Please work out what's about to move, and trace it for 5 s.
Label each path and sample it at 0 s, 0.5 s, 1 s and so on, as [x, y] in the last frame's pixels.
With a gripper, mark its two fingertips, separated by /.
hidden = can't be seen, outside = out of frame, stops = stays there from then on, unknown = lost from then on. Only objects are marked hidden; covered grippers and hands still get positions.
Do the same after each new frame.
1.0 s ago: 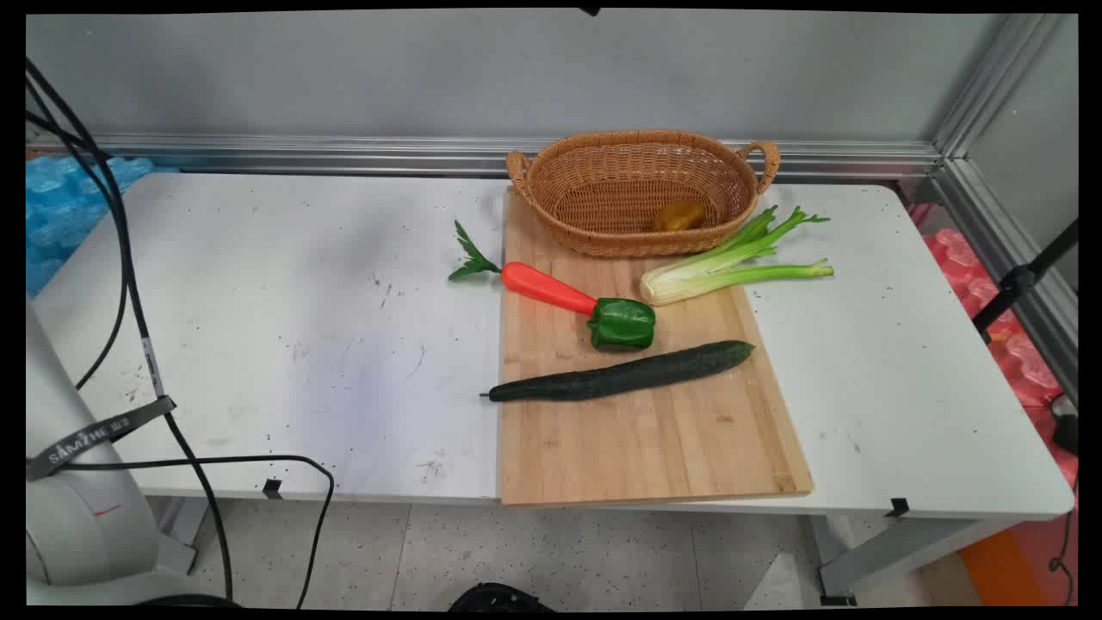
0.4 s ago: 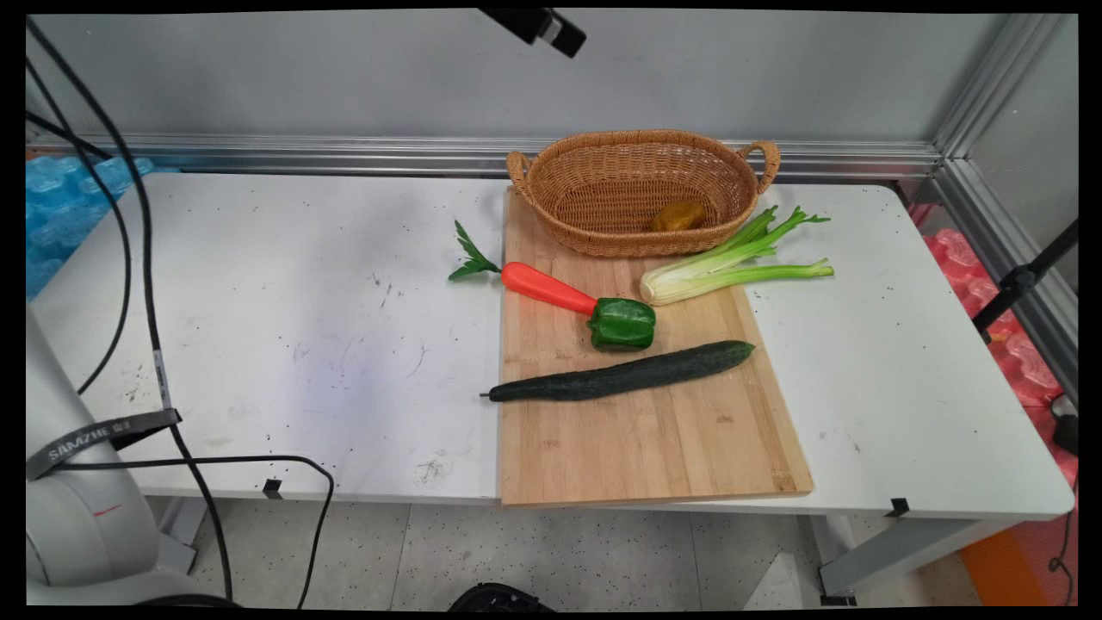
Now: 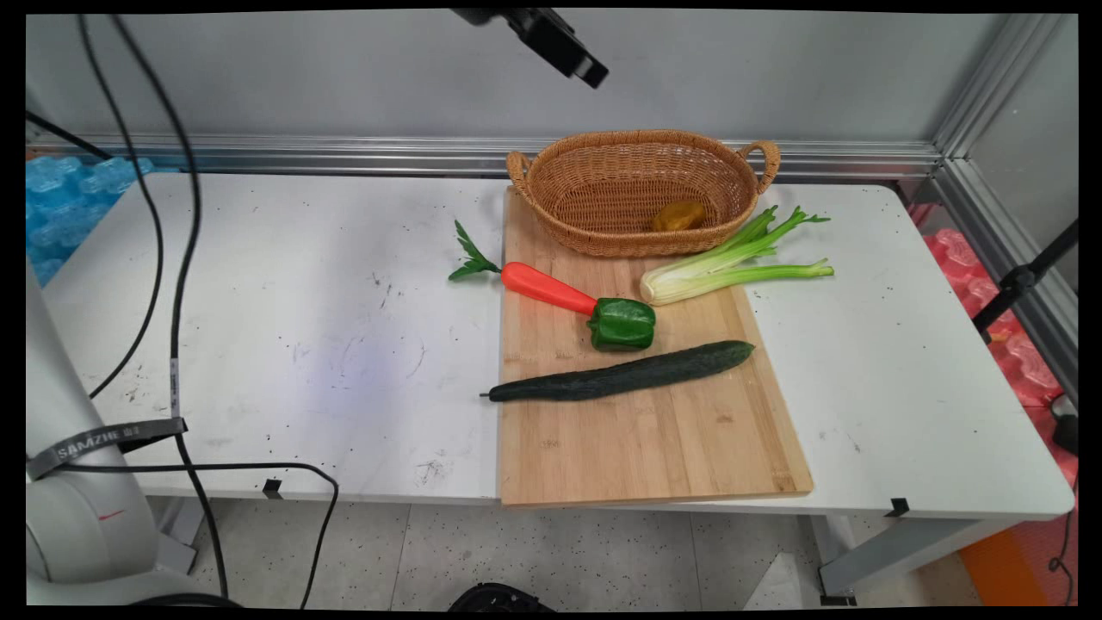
yellow-brown potato: [678, 217] [678, 217] [678, 217] [678, 217] [678, 217] [677, 216] [672, 209] [672, 183] [666, 168] [642, 191] [612, 219]
black robot gripper: [596, 83]/[601, 69] [639, 116]/[641, 102] [662, 150]/[661, 134] [681, 186]/[675, 167] [695, 213]/[685, 192] [696, 224]/[685, 202] [689, 218]/[679, 197] [689, 193]/[680, 171] [679, 182]/[673, 155] [651, 211]/[646, 176] [616, 243]/[613, 202]

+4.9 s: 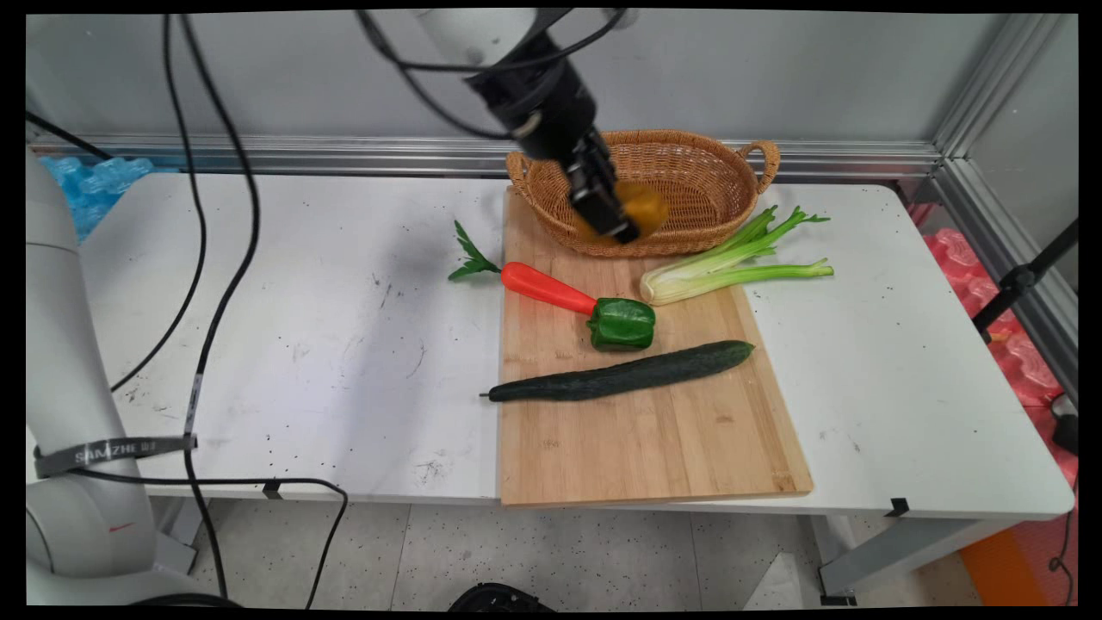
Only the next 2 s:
yellow-brown potato: [622, 212] [552, 266] [522, 301] [532, 320] [539, 331]
black robot gripper: [627, 236]/[623, 195] [549, 290]/[552, 247] [518, 325]/[523, 284] [529, 343]/[533, 301] [535, 353]/[539, 312]

